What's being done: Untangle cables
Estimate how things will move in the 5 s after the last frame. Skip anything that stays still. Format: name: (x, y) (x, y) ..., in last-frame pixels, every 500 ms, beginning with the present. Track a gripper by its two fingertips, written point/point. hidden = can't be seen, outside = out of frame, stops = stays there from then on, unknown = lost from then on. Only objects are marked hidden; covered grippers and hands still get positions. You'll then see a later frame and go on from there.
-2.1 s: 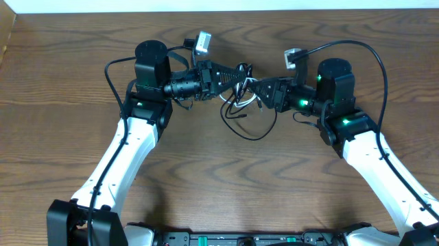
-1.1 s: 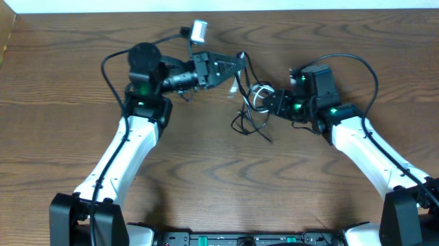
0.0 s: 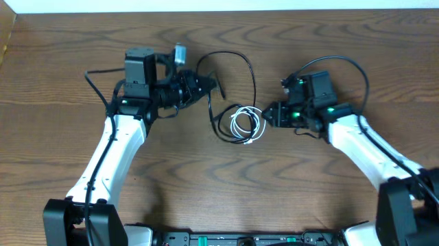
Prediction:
white cable: (247, 124) (248, 125) (248, 126) (239, 123) (237, 103) (235, 84) (236, 84) (234, 87) (233, 89) stops
black cable: (230, 101) (222, 115) (216, 118) (215, 116) (218, 107) (219, 98) (219, 100) (218, 101) stops
robot's left gripper: (213, 84)/(214, 84) (175, 127)/(180, 124) (168, 124)/(181, 116) (170, 124)/(183, 117) (197, 114)/(208, 110) (195, 110)/(208, 106) (182, 116)/(196, 110) (171, 121)/(184, 114) stops
robot's right gripper: (262, 114)/(273, 115) (244, 109)/(255, 110) (226, 124)/(233, 124) (225, 116)/(225, 116) (245, 83)/(245, 83) (249, 90)/(260, 92) (221, 54)/(233, 53) (207, 77)/(216, 77) (208, 88)/(208, 88) (227, 49)/(227, 49) (258, 30)/(262, 29)

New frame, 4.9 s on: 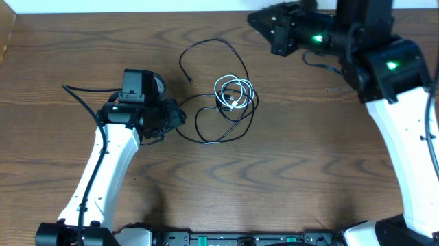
white cable: (234, 92) (234, 92) (233, 93) (234, 93) (231, 95) (229, 98) (230, 101) stops
robot's right gripper: (252, 21)/(252, 21) (245, 69)/(254, 67) (223, 101)/(231, 96) (223, 99)/(226, 97) (224, 97)/(224, 97) (225, 59)/(225, 59) (242, 68)/(250, 66) (237, 83)/(244, 81) (243, 86)/(250, 83) (249, 93)/(250, 92) (254, 95)/(254, 95)

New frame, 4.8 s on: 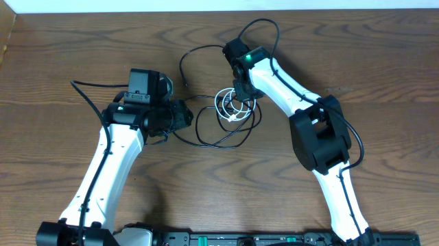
white cable: (234, 104) (230, 101) (231, 97) (245, 89) (260, 81) (270, 75) (272, 70) (272, 63) (284, 64) (328, 70) (353, 86)
black cable: (219, 109) (217, 109) (217, 109) (224, 105) (230, 102) (235, 100) (231, 98) (224, 95) (200, 103) (193, 111) (199, 114)
robot's left gripper: (178, 120)/(192, 115) (178, 120)/(192, 115) (178, 120)/(192, 116) (178, 120)/(192, 116) (181, 119)/(199, 114) (236, 105)/(259, 110) (251, 118)/(271, 122) (245, 124)/(246, 124) (181, 102)/(182, 102) (181, 104)/(182, 104) (183, 108)/(185, 108)
robot's right gripper: (255, 94)/(255, 94) (233, 80)/(233, 80) (227, 57)/(227, 57) (247, 10)/(247, 10) (283, 6)/(283, 6) (289, 9)/(289, 9) (289, 9)/(289, 9) (296, 12)/(296, 12) (402, 17)/(402, 17) (430, 37)/(430, 37) outside

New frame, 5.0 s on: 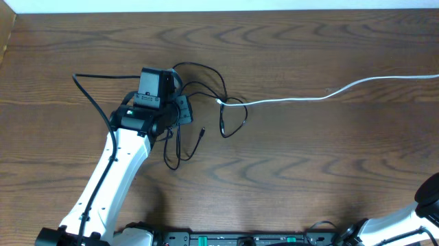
white cable: (353, 86) (303, 107) (259, 125) (257, 127) (254, 126) (247, 131) (246, 131) (246, 132) (244, 129) (241, 125) (260, 95)
robot's right gripper: outside outside (350, 46)/(370, 49) (274, 112)/(285, 103) (255, 130)/(261, 122) (257, 104)/(257, 104) (256, 106)/(272, 95) (251, 137)/(261, 123) (250, 145)/(254, 139) (249, 125)/(249, 125) (310, 28)/(310, 28)

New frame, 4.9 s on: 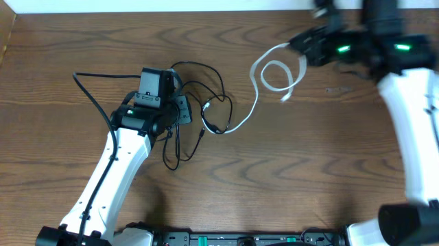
white cable: (263, 86) (246, 124) (243, 126) (242, 126) (242, 126) (242, 126) (242, 126) (243, 125) (250, 107) (261, 83) (376, 29)
black cable: (195, 114) (193, 109) (186, 97) (175, 100) (167, 116) stops
robot's left gripper: (182, 108)/(183, 108) (182, 105)/(184, 105) (177, 70)/(178, 70) (165, 83)/(166, 82) (158, 98)/(160, 97) stops
robot's right gripper: (295, 38)/(295, 38) (372, 22)/(375, 22) (290, 66)/(304, 64) (258, 100)/(271, 93) (238, 114)/(264, 111) (230, 120)/(260, 130) (234, 126)/(257, 137) (243, 126)/(250, 128) (247, 117)/(247, 117) (266, 51)/(266, 51) outside

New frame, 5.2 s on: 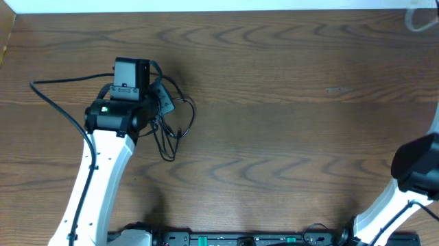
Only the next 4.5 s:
white cable: (422, 16) (414, 39) (413, 42) stops
black cable: (169, 118) (185, 116) (208, 106) (230, 96) (228, 83) (228, 79) (217, 82) (198, 87) (203, 103) (212, 117)
robot's left gripper: (161, 100)/(162, 99) (195, 98)/(196, 98) (210, 93)/(211, 92) (235, 72)/(236, 72) (236, 48)/(236, 48) (238, 50)/(238, 50) (199, 36)/(199, 36) (185, 44)/(185, 43) (212, 81)/(218, 79) (207, 90)/(224, 90)
robot's right gripper: outside (422, 5)/(432, 9) (388, 8)/(415, 22) (313, 31)/(331, 41) (273, 61)/(289, 59) (254, 67)/(265, 66) (301, 78)/(306, 78) (321, 79)/(327, 81) (295, 58)/(306, 59) (299, 58)/(315, 58)

